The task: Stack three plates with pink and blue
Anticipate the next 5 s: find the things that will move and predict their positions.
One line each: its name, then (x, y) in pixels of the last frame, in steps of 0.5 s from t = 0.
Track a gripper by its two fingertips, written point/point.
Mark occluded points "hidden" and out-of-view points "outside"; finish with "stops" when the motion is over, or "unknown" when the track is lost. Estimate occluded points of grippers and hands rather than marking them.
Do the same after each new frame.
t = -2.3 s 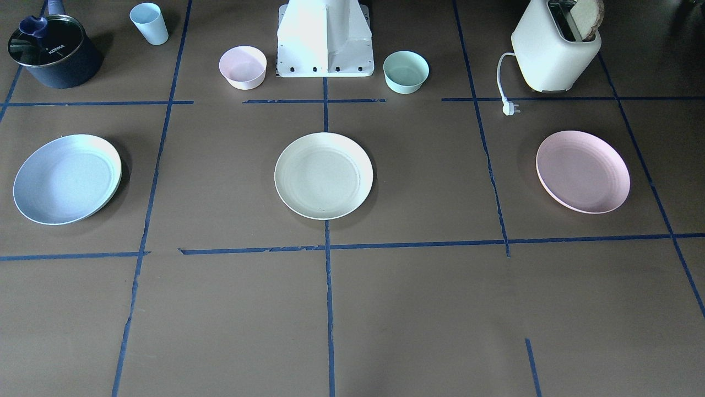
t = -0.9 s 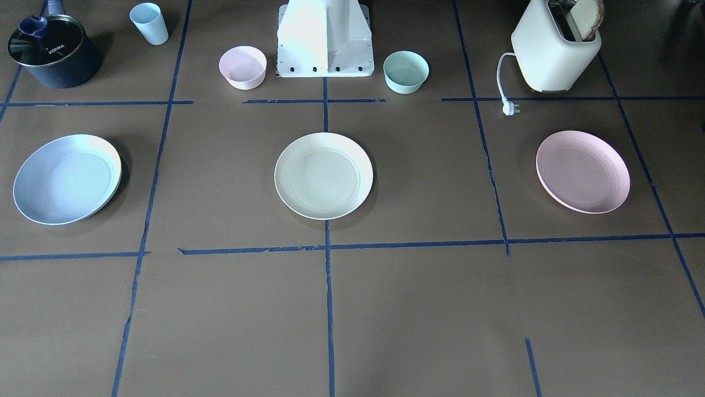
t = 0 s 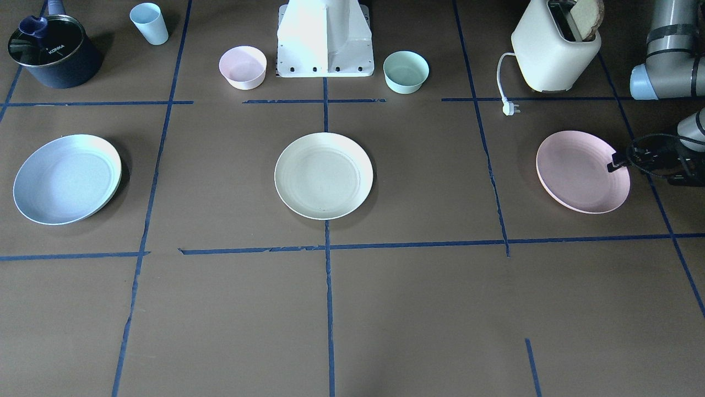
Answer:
pink plate: (583, 172) (574, 173) (497, 172) (410, 171) (322, 170) stops
light blue plate: (67, 180) (67, 180) (67, 180) (67, 180) (67, 180) (67, 180) (67, 180) (67, 180) (88, 182) (125, 187) (168, 188)
robot's left gripper: (640, 172)/(609, 170) (618, 176)/(609, 176) (549, 182)/(548, 182) (404, 170)/(402, 170) (368, 164)/(364, 163) (401, 161)/(369, 151) (426, 150)/(392, 139) (428, 150)/(395, 138) stops
robot's right gripper: outside outside outside outside outside outside outside (24, 184)/outside (29, 186)/outside (37, 192)/(34, 193) (170, 193)/(168, 193)

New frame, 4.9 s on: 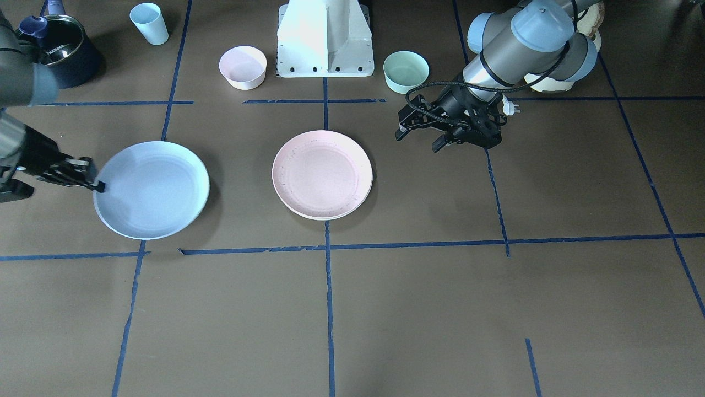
light blue plate: (151, 190) (211, 184) (270, 178) (322, 173) stops
robot's left gripper: (431, 150)/(398, 139) (433, 151)/(399, 141) (433, 152)/(400, 141) (452, 157)/(419, 148) (544, 176)/(508, 170) (679, 168)/(630, 160) outside/(698, 140) outside/(704, 132) outside/(704, 132) outside/(702, 127) outside/(702, 124)
robot's right gripper: (122, 193)/(120, 193) (255, 179)/(253, 179) (275, 169)/(273, 169) (267, 164)/(253, 165) (137, 173)/(107, 172) outside outside outside outside outside outside

